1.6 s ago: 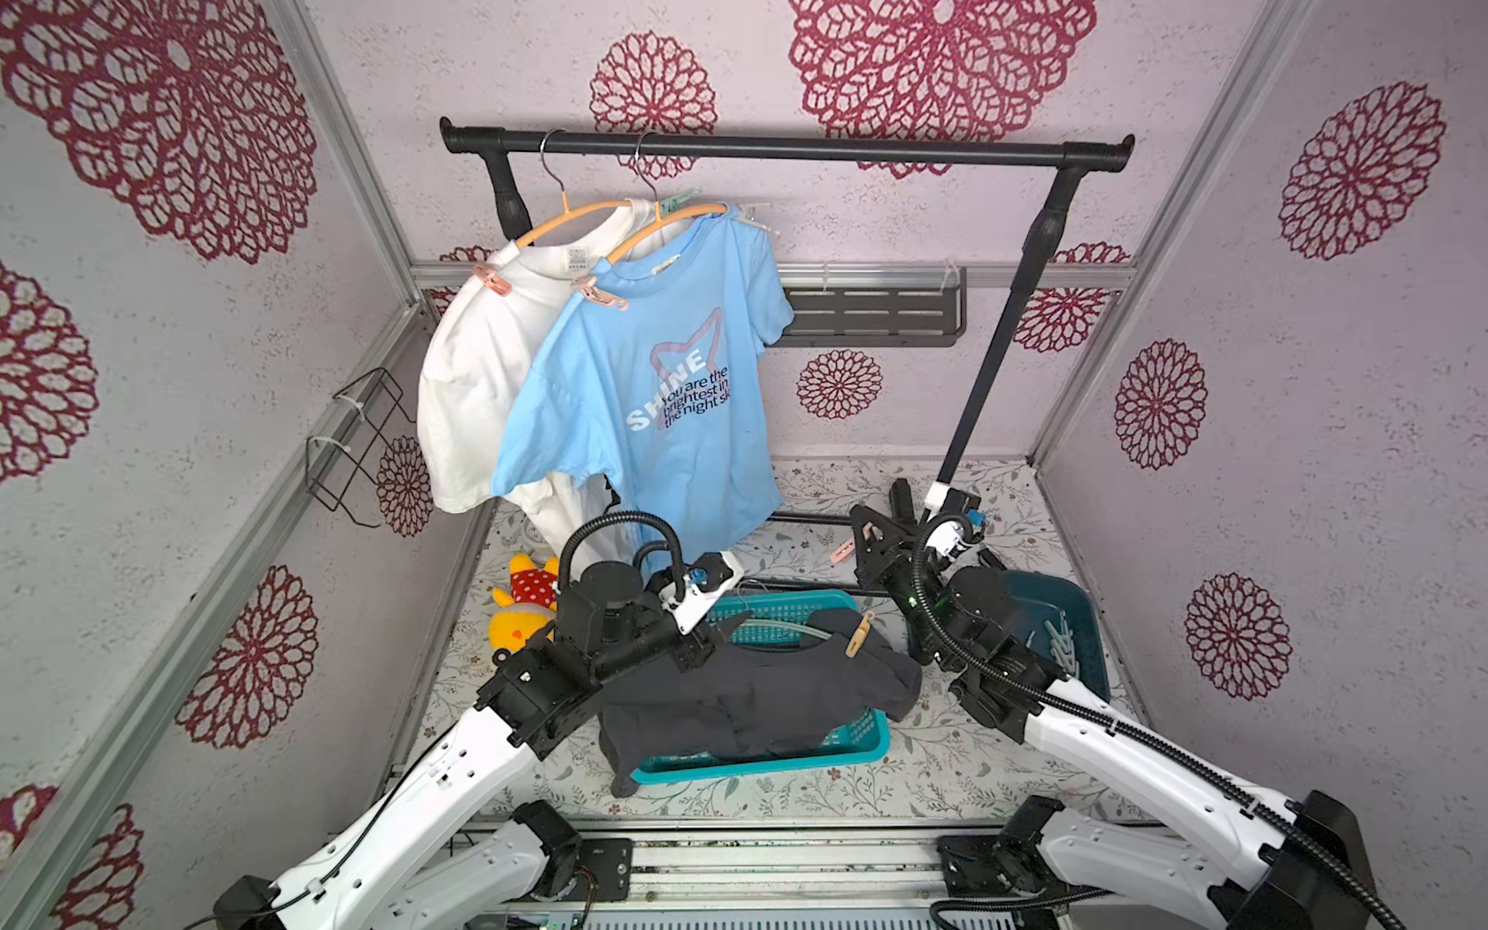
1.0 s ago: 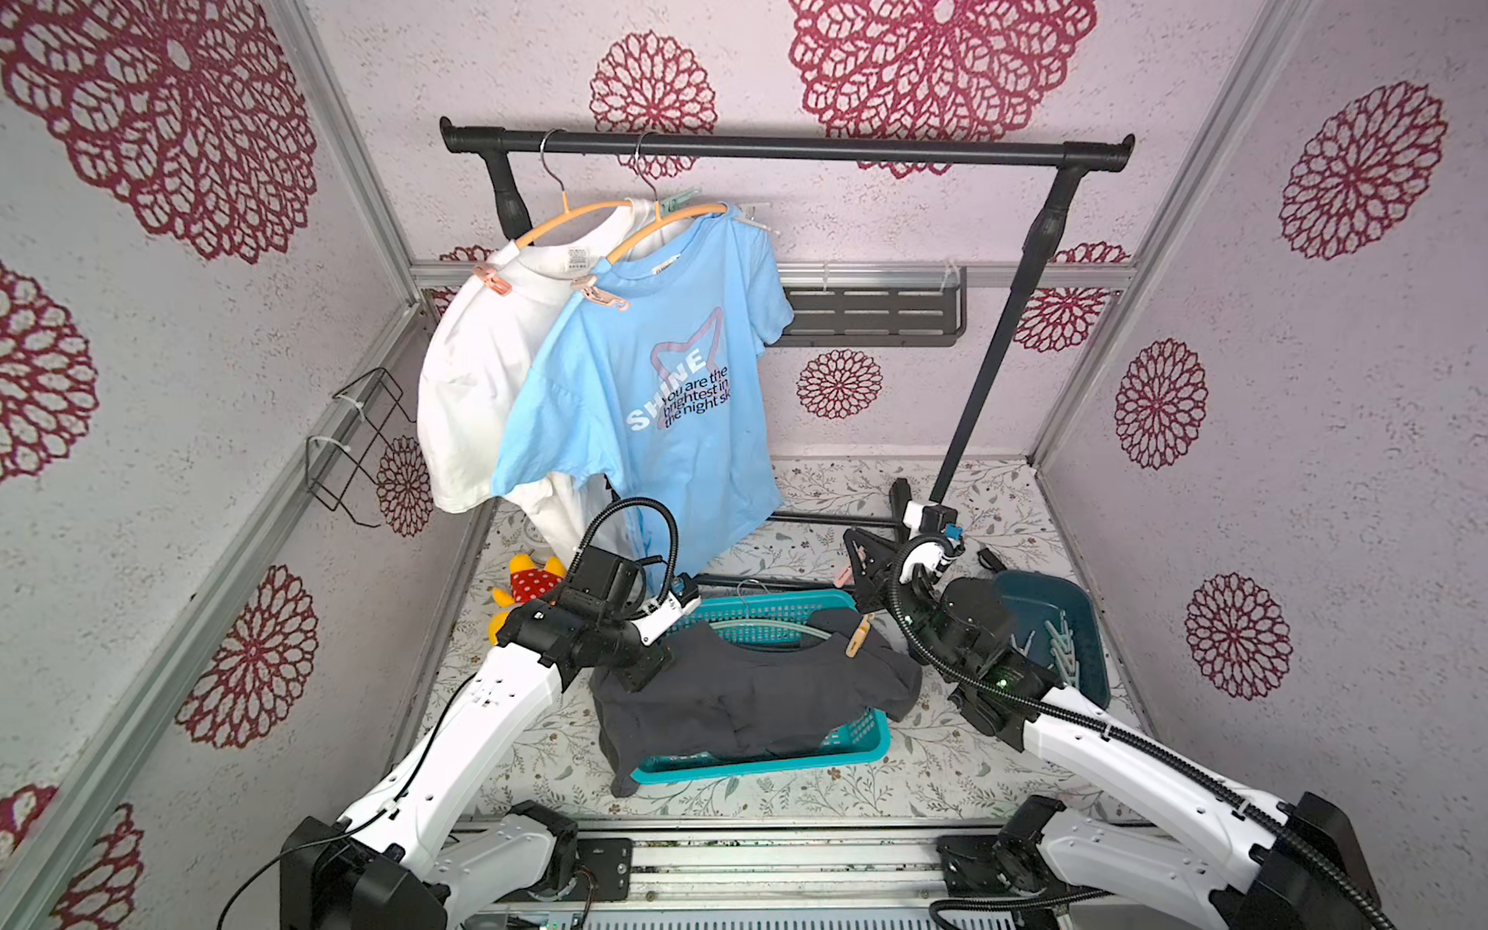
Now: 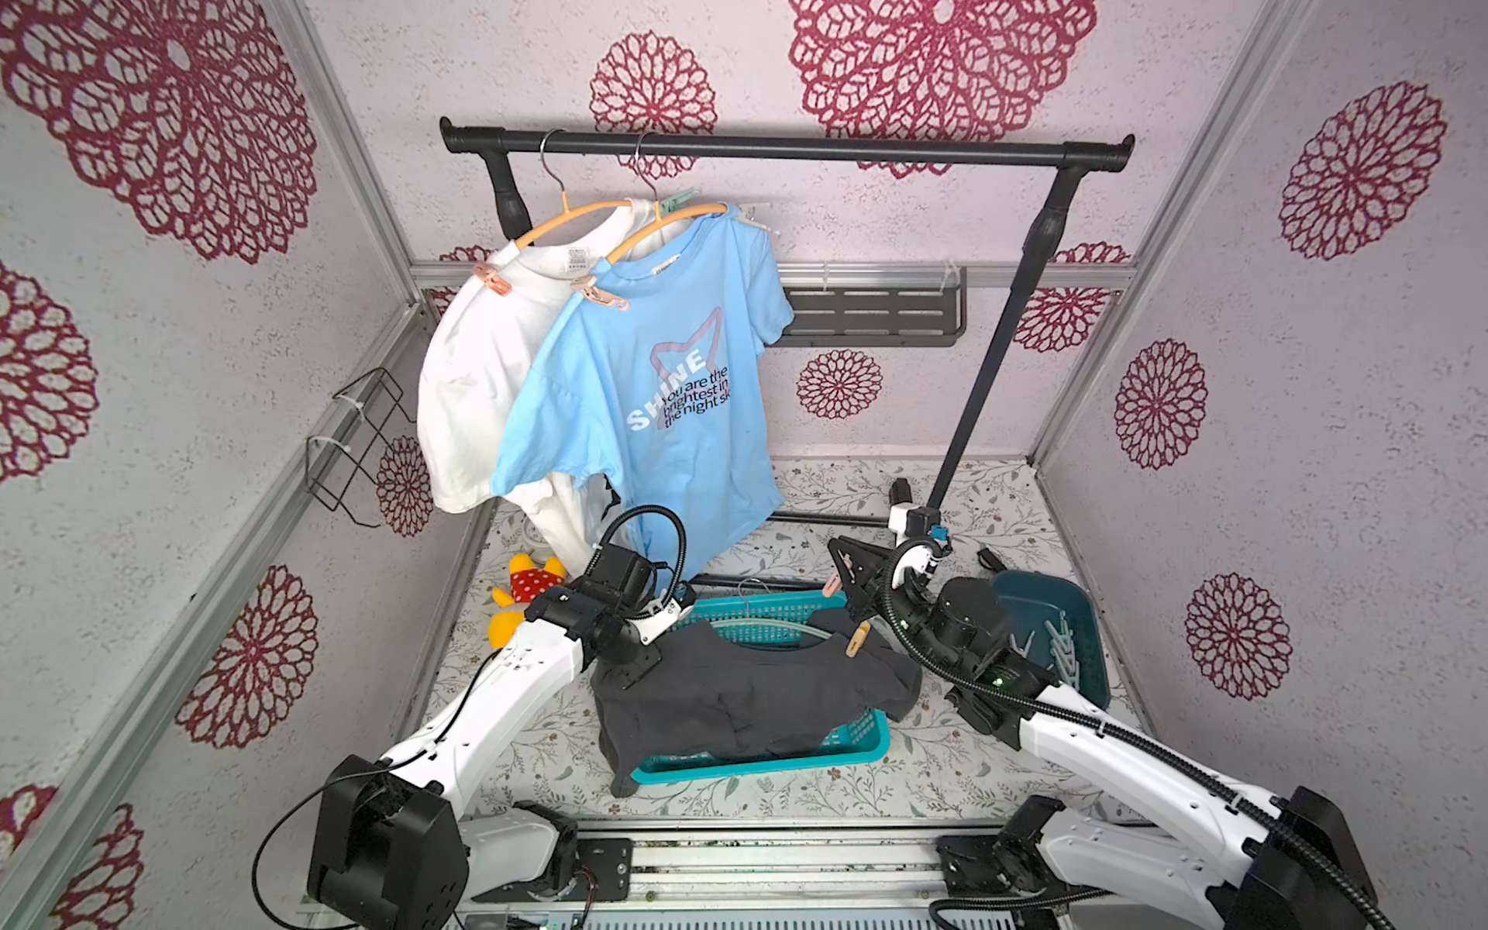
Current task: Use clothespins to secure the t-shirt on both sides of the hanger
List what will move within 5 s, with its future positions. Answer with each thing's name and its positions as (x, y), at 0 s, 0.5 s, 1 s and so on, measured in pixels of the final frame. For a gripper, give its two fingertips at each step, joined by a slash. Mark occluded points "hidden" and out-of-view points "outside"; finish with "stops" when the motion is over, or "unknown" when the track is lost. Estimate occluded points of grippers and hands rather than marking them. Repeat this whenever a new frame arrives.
dark grey t-shirt: (751, 697) (750, 691) (751, 680) (760, 663) (767, 658) (767, 658) (769, 660) (770, 663) stops
mint green hanger: (763, 625) (764, 615) (775, 604) (806, 595) (817, 593) (819, 593) (822, 594) (823, 603) (821, 611) stops
pink clothespin: (832, 584) (832, 574) (824, 557) (792, 530) (767, 536) (759, 541) (756, 549) (754, 559) (751, 567) stops
orange clothespin: (860, 635) (866, 633) (879, 639) (908, 665) (920, 685) (927, 693) (932, 697) (931, 705) stops
robot's left gripper: (638, 650)/(645, 660) (643, 651)/(645, 654) (647, 608)/(649, 612) (692, 559)/(693, 563) (712, 547)/(713, 550) (719, 546)/(720, 549) (719, 547)/(720, 551) (714, 561)/(715, 564) (711, 565)/(712, 569) (707, 570)/(707, 574) (701, 578)/(702, 581)
robot's right gripper: (832, 542)/(838, 540) (834, 540)/(840, 537) (828, 509)/(834, 506) (780, 489)/(785, 485) (754, 492)/(759, 488) (741, 504)/(746, 500) (738, 509)/(743, 505) (734, 530)/(738, 525) (732, 537)/(736, 532) (726, 546)/(730, 541) (718, 553)/(722, 548)

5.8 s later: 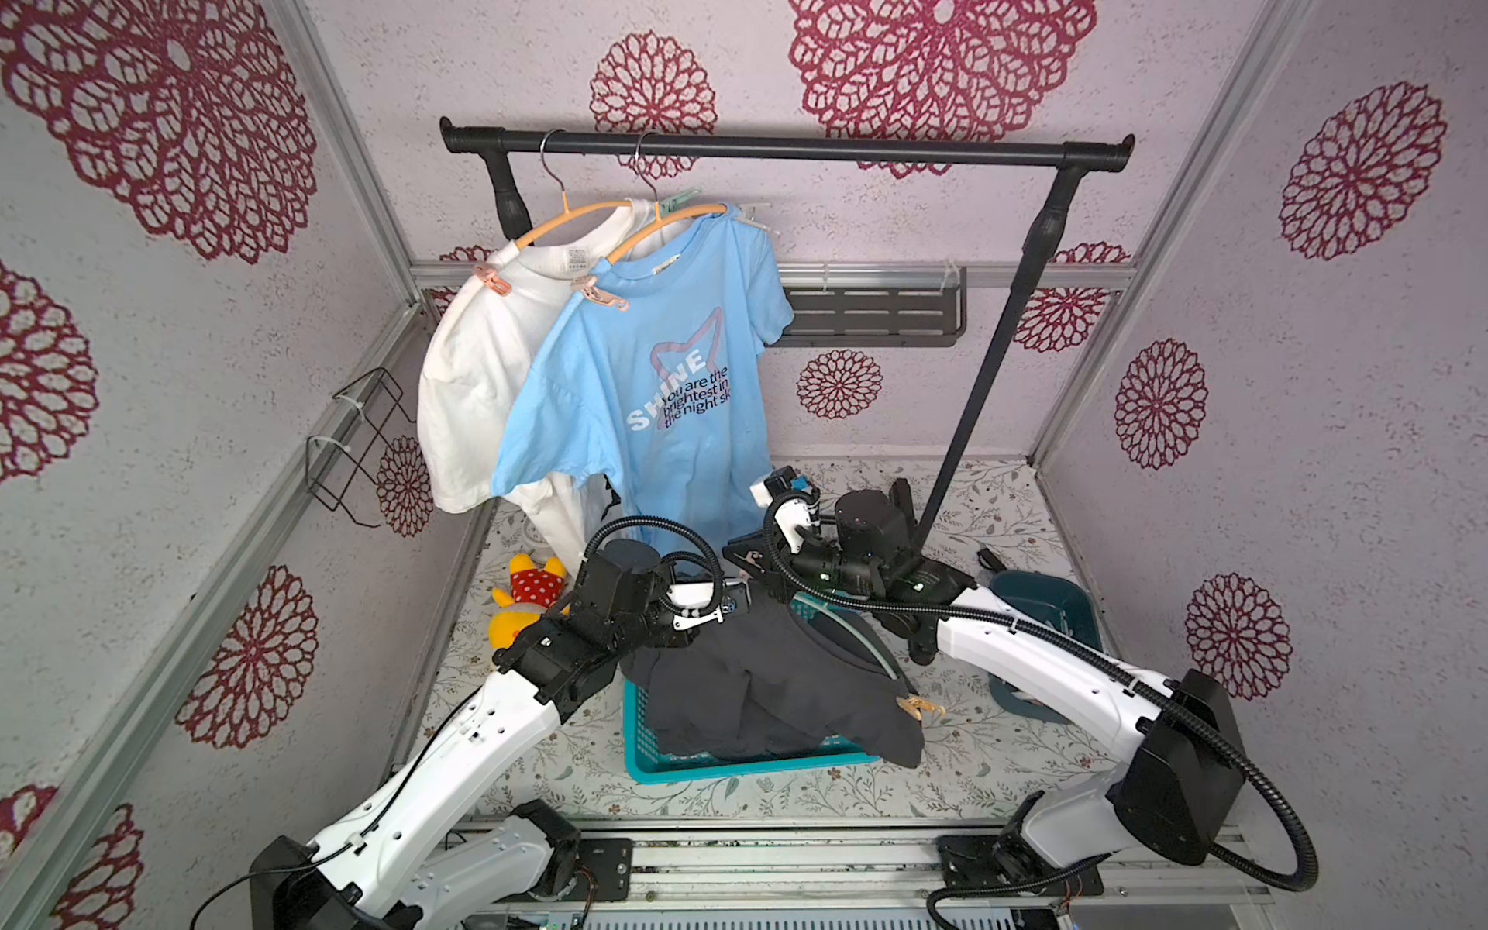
mint green hanger: (816, 618) (817, 617) (818, 615) (820, 610) (823, 603) (825, 597) (825, 589) (824, 570) (829, 561) (835, 556) (850, 555)
pink clothespin: (746, 574) (746, 572) (746, 570) (747, 566) (748, 560) (748, 555) (745, 551) (742, 541) (744, 536) (746, 530) (767, 527)
orange clothespin: (921, 707) (922, 704) (923, 701) (923, 696) (923, 688) (923, 680) (922, 672) (928, 653) hidden hidden hidden
robot's left gripper: (701, 578)/(702, 582) (703, 584)/(704, 588) (703, 583)/(704, 587) (709, 567)/(710, 571) (708, 556)/(709, 560) (709, 560)/(710, 563) (706, 557)/(707, 561) (699, 544)/(700, 548) stops
robot's right gripper: (724, 554)/(728, 549) (723, 569)/(727, 563) (715, 563)/(719, 557) (725, 562)/(739, 546) (739, 562)/(762, 541) (751, 577)/(777, 545) (766, 588)/(792, 550) (853, 586)/(888, 563) (844, 587)/(871, 571) (838, 571)/(849, 562) (843, 571)/(849, 564)

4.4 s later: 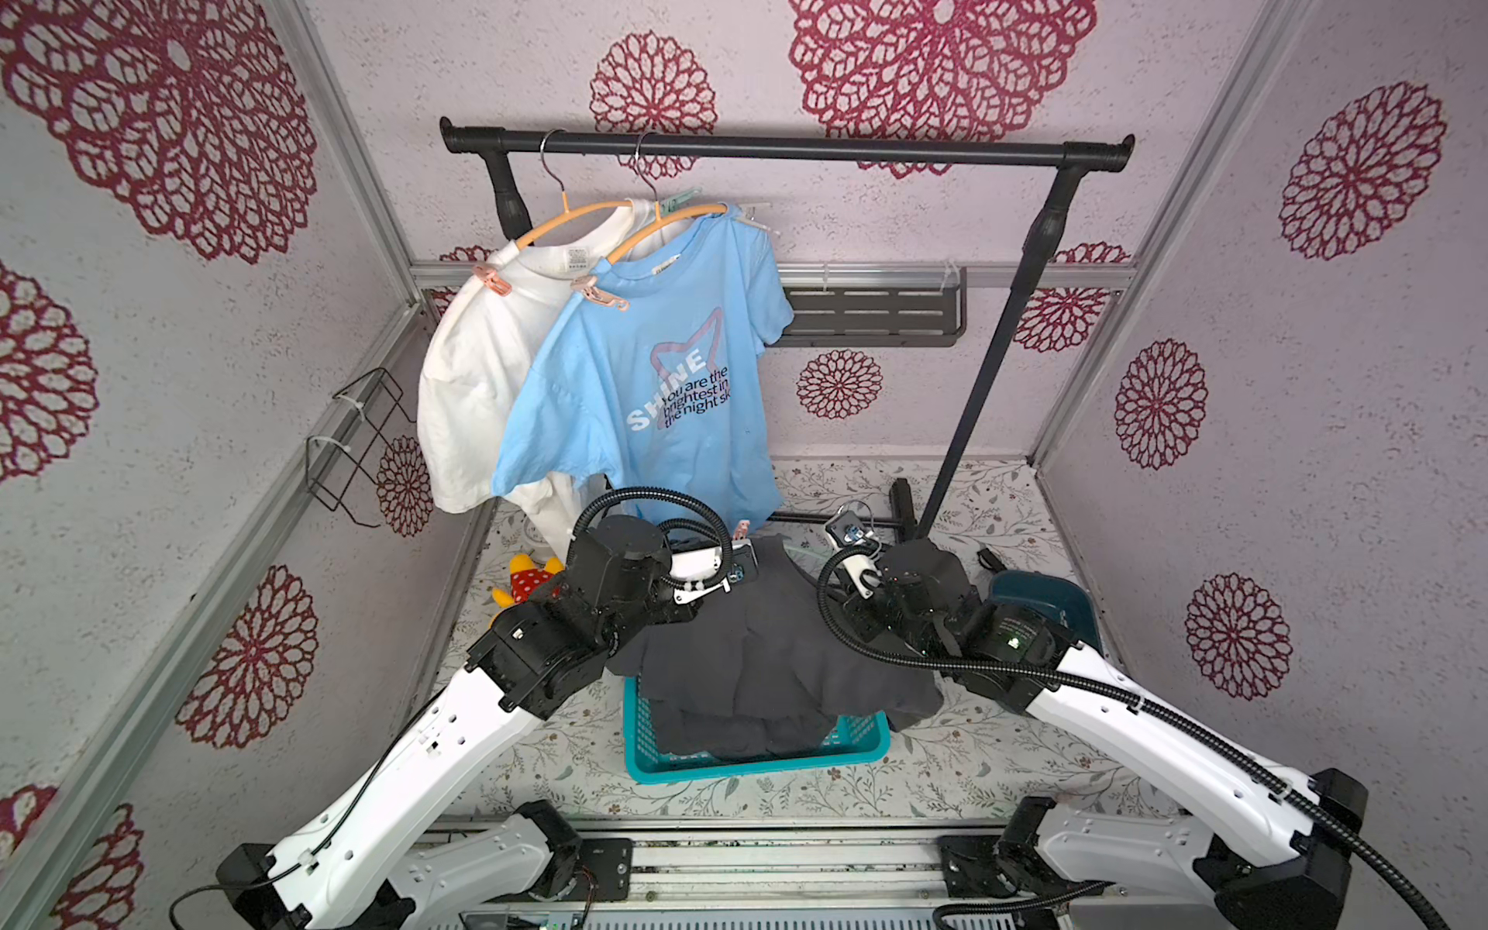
dark grey t-shirt: (763, 649) (766, 645) (769, 640) (772, 641) (772, 663) (772, 666) (770, 659) (765, 643) (757, 570) (750, 548) (753, 555)
mint green hanger: (832, 556) (847, 555) (862, 554) (871, 558) (854, 579) (851, 580) (838, 559) (818, 517) (788, 389) (783, 351) (790, 355)
pink clothespin: (742, 530) (762, 528) (783, 525) (796, 533) (780, 583) (769, 596) (752, 586) (727, 561) (685, 475) (686, 439) (697, 441)
orange clothespin: hidden hidden hidden hidden hidden hidden hidden (918, 544) (914, 391) (901, 352) (906, 362)
robot's left gripper: (697, 543)/(698, 547) (697, 543)/(698, 548) (701, 522)/(724, 571) (697, 514)/(730, 588) (716, 551)/(743, 609) (729, 594)/(739, 615) (721, 610)/(725, 618) (701, 586)/(707, 593) (660, 512)/(668, 518) (668, 471)/(677, 476) (677, 481)/(686, 485)
robot's right gripper: (839, 571)/(850, 562) (841, 569)/(848, 562) (868, 563)/(872, 559) (894, 572)/(898, 569) (875, 589)/(878, 585) (867, 580)/(870, 575) (859, 580)/(876, 557) (880, 580)/(918, 542) (955, 556)/(1018, 509) (826, 645)/(875, 606) (783, 627)/(806, 608)

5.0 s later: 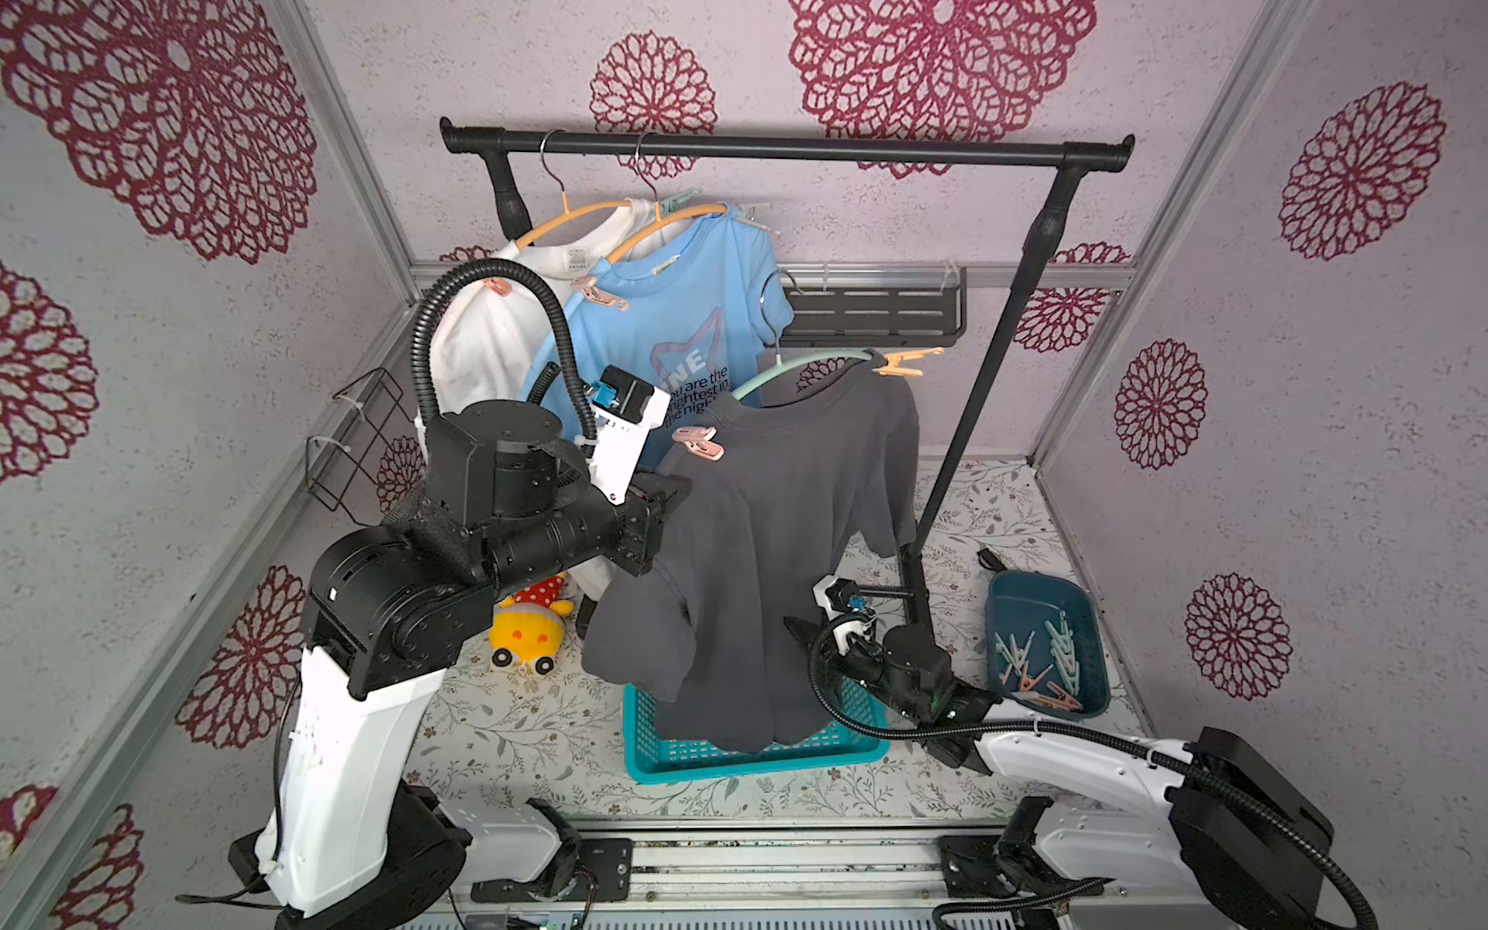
dark grey t-shirt: (753, 556) (767, 513) (791, 461) (794, 436) (798, 411) (800, 396) (795, 405) (786, 409) (782, 409) (774, 407) (770, 407)
mint green hanger: (790, 356) (800, 324) (809, 275) (808, 246) (807, 218) (807, 201) (804, 214) stops
pink clothespin: (698, 442) (708, 417) (730, 365) (737, 337) (743, 309) (751, 289) (751, 297) (726, 293) stops
orange clothespin: (907, 363) (913, 324) (902, 274) (899, 239) (896, 205) (895, 182) (889, 199) (902, 223) stops
robot's left gripper: (678, 481)/(687, 486) (689, 457)/(698, 462) (706, 404)/(716, 408) (719, 363)/(729, 367) (723, 337)/(733, 340) (723, 326)/(732, 329) (716, 333)/(737, 340) (663, 350)/(738, 374) (680, 446)/(744, 470) (777, 522)/(824, 533) (815, 557)/(853, 565)
robot's right gripper: (784, 622)/(800, 608) (826, 532)/(828, 531) (907, 422)/(909, 421) (923, 375)/(925, 375) (914, 358)/(916, 358) (894, 388)/(896, 387) (863, 438)/(885, 432) (865, 525)/(907, 518) (849, 654)/(893, 658) (858, 685)/(905, 690) (883, 694)/(932, 702)

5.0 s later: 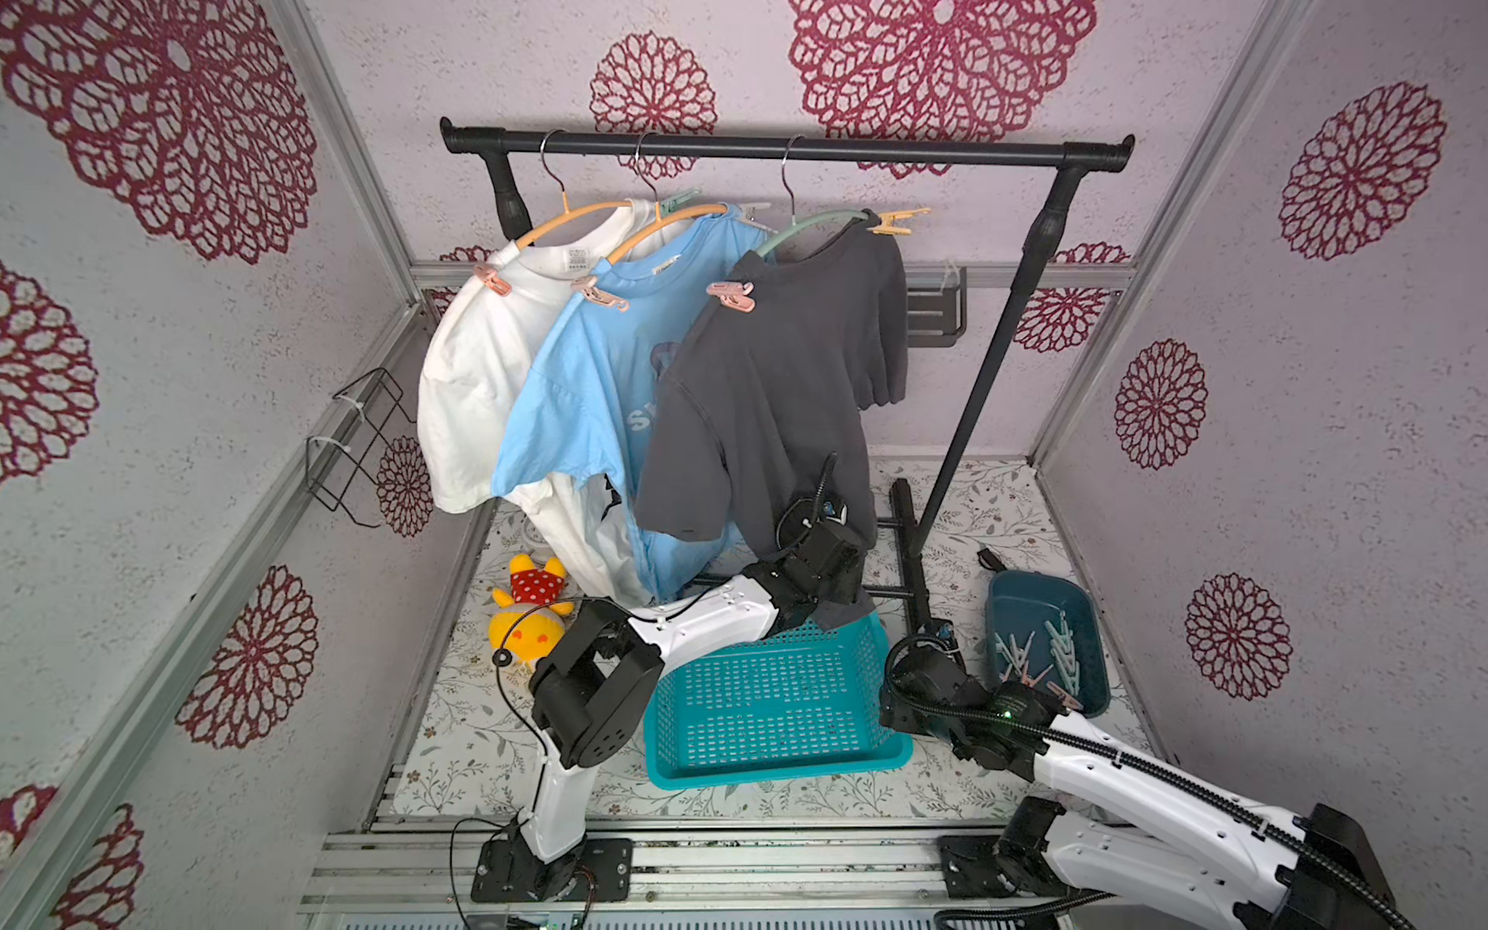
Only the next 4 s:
robot's left gripper: (815, 557)/(853, 565) (767, 534)/(800, 540) (782, 507)/(827, 521) (680, 526)/(748, 549) (524, 592)/(596, 577) (487, 634)/(552, 607) (467, 637)/(527, 607) (504, 593)/(562, 575) (490, 586)/(547, 563)
robot's right gripper: (883, 694)/(932, 702) (902, 703)/(952, 712) (894, 678)/(945, 686) (889, 614)/(947, 608) (969, 583)/(1039, 596) (988, 617)/(1053, 636) (976, 606)/(1041, 618) (961, 604)/(1023, 611) (962, 587)/(1023, 595)

